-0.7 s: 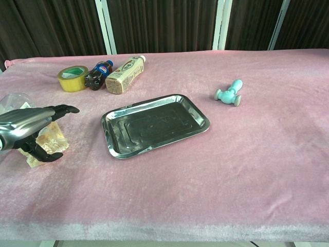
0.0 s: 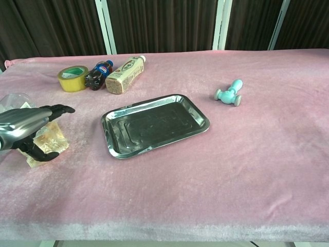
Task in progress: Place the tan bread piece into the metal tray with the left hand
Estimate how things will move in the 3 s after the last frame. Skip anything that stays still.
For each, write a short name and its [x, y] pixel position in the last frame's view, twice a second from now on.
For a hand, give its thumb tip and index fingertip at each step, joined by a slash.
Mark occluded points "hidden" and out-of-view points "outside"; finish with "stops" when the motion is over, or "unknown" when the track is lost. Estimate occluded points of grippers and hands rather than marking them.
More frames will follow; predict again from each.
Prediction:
tan bread in clear wrapper: [43, 142] [43, 141] [52, 127] [97, 102] [136, 100] [147, 120] [147, 120]
left silver and black robot hand: [58, 154]/[75, 111] [50, 151]/[63, 117] [65, 122]/[72, 109] [107, 93]/[114, 74] [130, 82]/[137, 49] [76, 84]/[76, 38] [8, 73]/[0, 33]

